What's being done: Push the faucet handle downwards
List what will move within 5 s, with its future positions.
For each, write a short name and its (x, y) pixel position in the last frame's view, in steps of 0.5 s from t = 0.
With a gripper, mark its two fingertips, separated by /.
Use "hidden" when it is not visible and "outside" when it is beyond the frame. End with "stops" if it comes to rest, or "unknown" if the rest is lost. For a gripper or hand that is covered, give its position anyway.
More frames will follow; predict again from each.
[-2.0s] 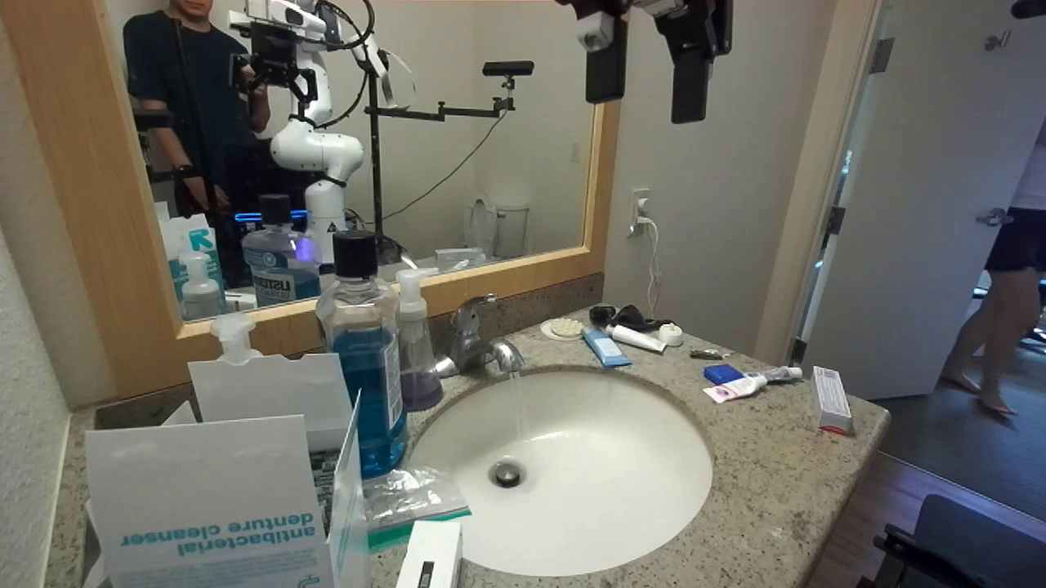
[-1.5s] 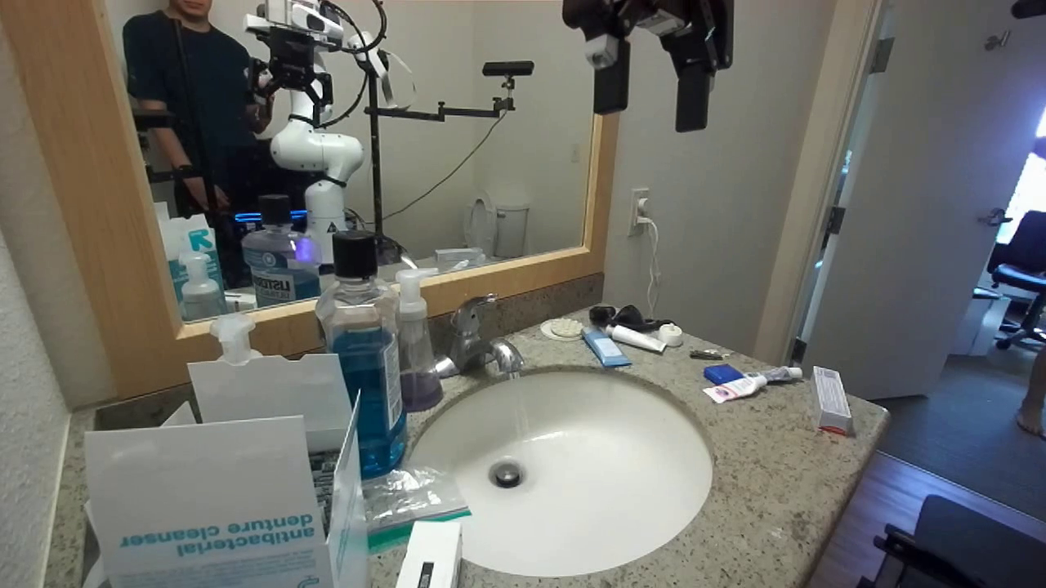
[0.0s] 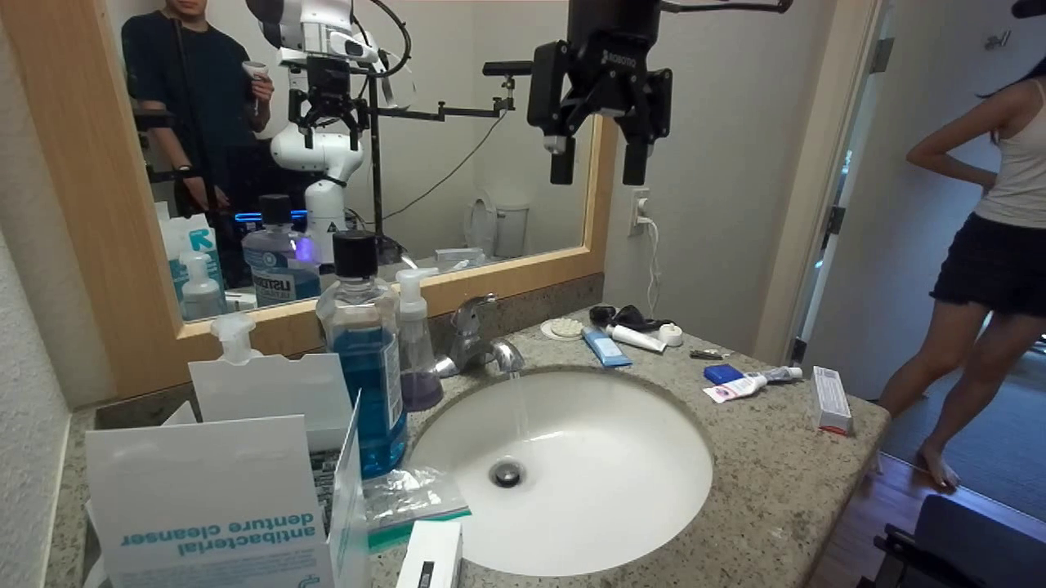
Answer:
gripper: (628, 185)/(563, 183) (623, 212)/(565, 211) (598, 236)/(563, 236) (566, 245)/(562, 245) (564, 248)/(563, 248) (562, 256)/(561, 256) (546, 257)/(545, 257) (527, 268)/(527, 268) (507, 270)/(507, 270) (498, 271)/(498, 271) (490, 284)/(490, 284)

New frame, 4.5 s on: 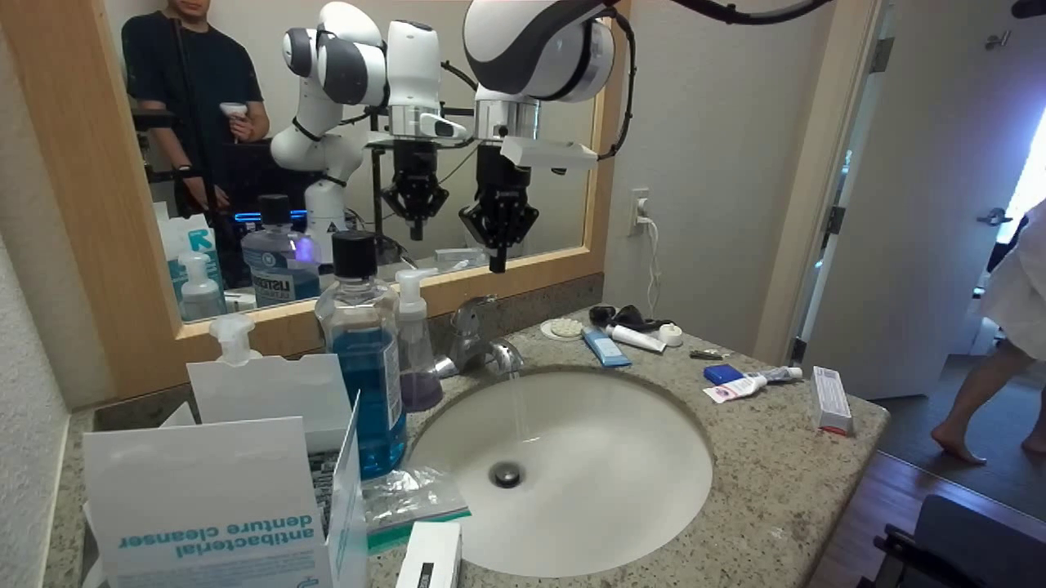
gripper: (498, 272)/(498, 272) (489, 285)/(489, 285) (482, 292)/(482, 293) (486, 293)/(485, 293) (487, 294)/(487, 294) (492, 300)/(492, 300) (498, 309)/(498, 309) (502, 304)/(501, 304) (511, 274)/(510, 275) (538, 279)/(537, 280) (567, 292)/(566, 292)

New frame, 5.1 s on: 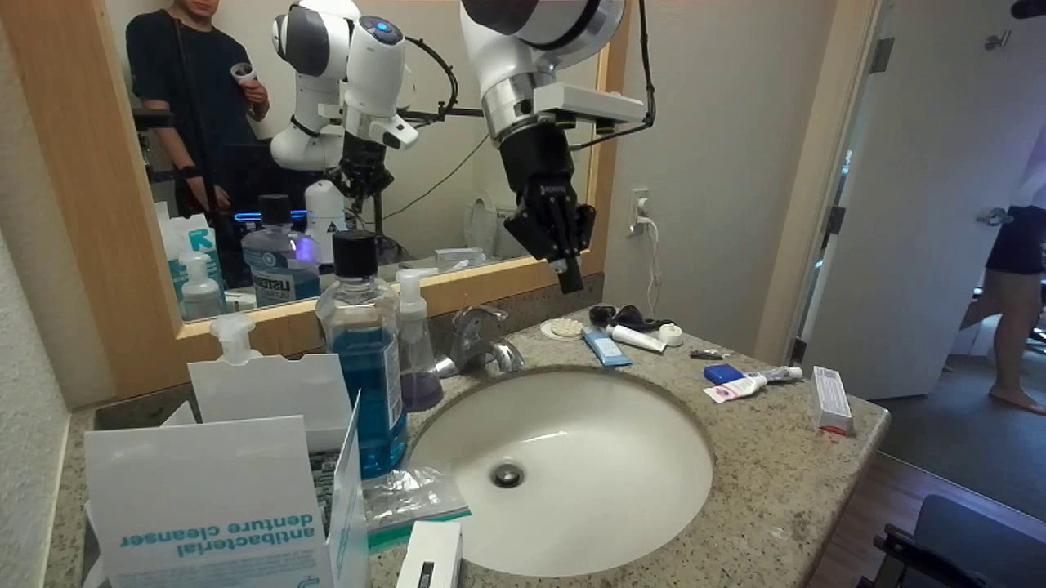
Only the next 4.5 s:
gripper: (572, 294)/(572, 294) (605, 304)/(604, 304) (608, 305)/(608, 305) (608, 315)/(608, 315) (618, 345)/(618, 346) (633, 363)/(632, 363) (643, 372)/(642, 372) (640, 374)/(636, 379) stops

